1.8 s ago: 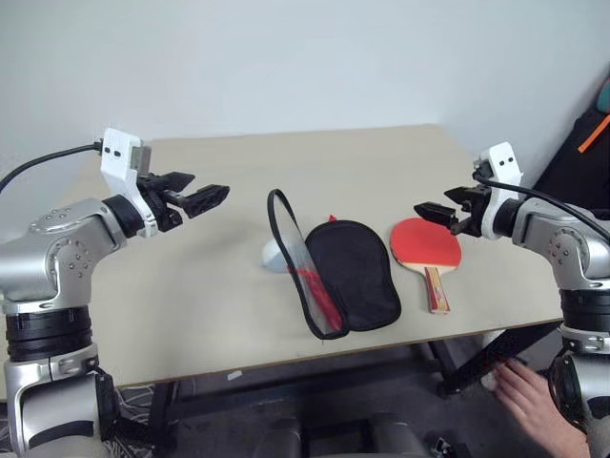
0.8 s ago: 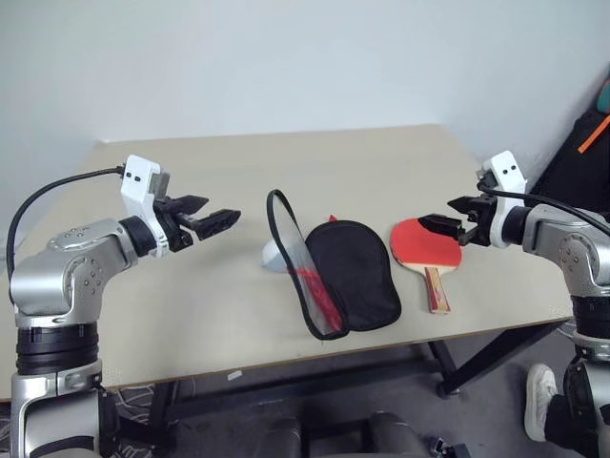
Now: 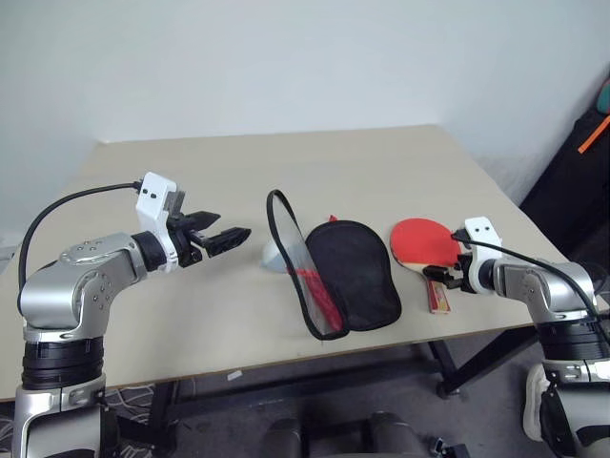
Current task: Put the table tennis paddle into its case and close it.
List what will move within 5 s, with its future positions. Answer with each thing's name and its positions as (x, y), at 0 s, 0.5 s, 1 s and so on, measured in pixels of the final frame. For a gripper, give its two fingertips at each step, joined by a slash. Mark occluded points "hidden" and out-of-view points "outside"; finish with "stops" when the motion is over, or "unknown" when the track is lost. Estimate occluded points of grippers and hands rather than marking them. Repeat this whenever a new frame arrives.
red table tennis paddle: (427, 255) (427, 255) (423, 254) (384, 231) (353, 245) (353, 254) (351, 257) stops
red and black paddle case: (335, 273) (335, 273) (335, 273) (335, 273) (334, 273) (334, 273) (332, 274) (331, 274) (331, 274) (331, 274) (348, 270)
left gripper: (252, 230)/(221, 215) (258, 223)/(230, 208) (255, 220)/(227, 206) (253, 224)/(223, 209) (252, 226)/(222, 211) (253, 227)/(223, 212) (252, 227)/(222, 212) (252, 227)/(223, 212) (252, 227)/(223, 212) (269, 238)/(248, 226) (312, 257)/(300, 246)
right gripper: (422, 271)/(451, 260) (417, 282)/(444, 277) (423, 281)/(440, 277) (386, 259)/(403, 256) (358, 274)/(376, 269) (358, 280)/(375, 276) (358, 284)/(374, 281) (356, 287)/(372, 282) (345, 273)/(369, 265) (383, 216)/(415, 206) (425, 174)/(458, 164)

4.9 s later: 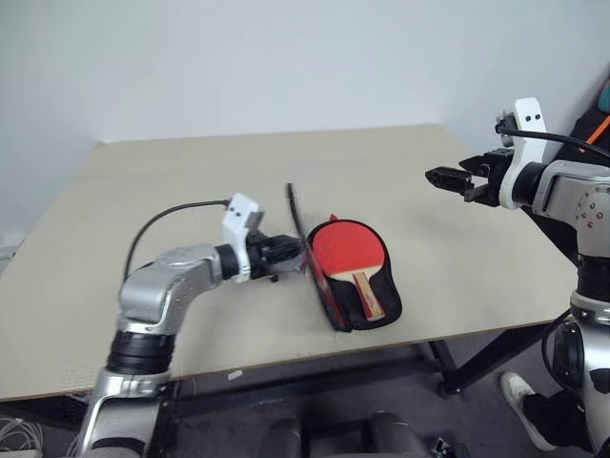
red table tennis paddle: (351, 260) (352, 260) (353, 260) (354, 260) (357, 261) (361, 261) (360, 261) (359, 264) (359, 278) (357, 310) (357, 311)
red and black paddle case: (347, 270) (352, 271) (356, 272) (357, 272) (360, 273) (364, 273) (364, 273) (363, 275) (361, 292) (359, 326) (359, 327)
blue and white plush keychain: (286, 253) (287, 251) (287, 250) (287, 250) (291, 250) (295, 250) (293, 250) (292, 251) (291, 256) (292, 263) (291, 263)
left gripper: (305, 246)/(294, 238) (333, 286)/(318, 270) (352, 316)/(335, 298) (355, 321)/(340, 317) (367, 313)/(354, 310) (375, 305)/(362, 303) (372, 304)/(360, 302) (361, 312)/(351, 311) (349, 337)/(342, 334) (341, 378)/(334, 374) (340, 360)/(331, 358)
right gripper: (425, 174)/(458, 163) (425, 174)/(458, 165) (422, 177)/(455, 169) (412, 183)/(445, 176) (403, 184)/(435, 177) (398, 184)/(430, 179) (392, 186)/(423, 180) (386, 187)/(417, 182) (379, 191)/(410, 185) (370, 201)/(400, 195) (357, 205)/(387, 198)

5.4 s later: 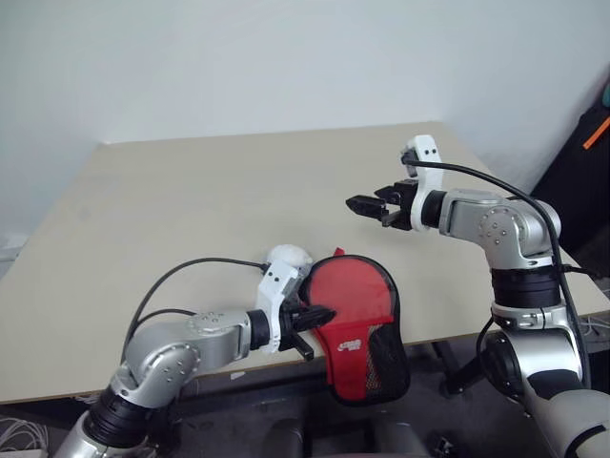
blue and white plush keychain: (289, 263) (291, 263) (292, 263) (293, 262) (294, 256) (298, 244) (323, 225) (367, 214) (401, 238) (424, 272) (432, 312)
left gripper: (336, 313)/(323, 322) (356, 308)/(340, 318) (364, 308)/(348, 318) (366, 307)/(350, 317) (366, 301)/(351, 312) (364, 301)/(350, 311) (364, 300)/(350, 311) (365, 300)/(351, 310) stops
right gripper: (345, 201)/(374, 193) (300, 235)/(323, 221) (275, 260)/(297, 245) (283, 260)/(300, 248) (290, 252)/(298, 247) (293, 240)/(301, 235) (317, 223)/(325, 218) (359, 215)/(366, 208) (399, 238)/(406, 231) (425, 271)/(432, 263) (434, 313)/(439, 302)

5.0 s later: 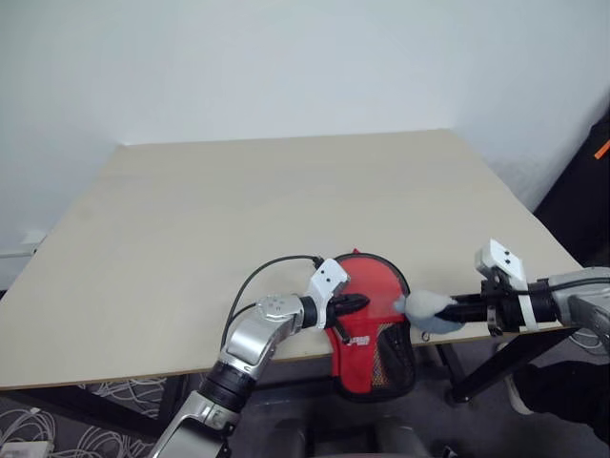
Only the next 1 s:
blue and white plush keychain: (432, 312) (420, 368) (414, 413)
right gripper: (434, 313)/(439, 302) (429, 374)/(434, 357) (428, 423)/(431, 400)

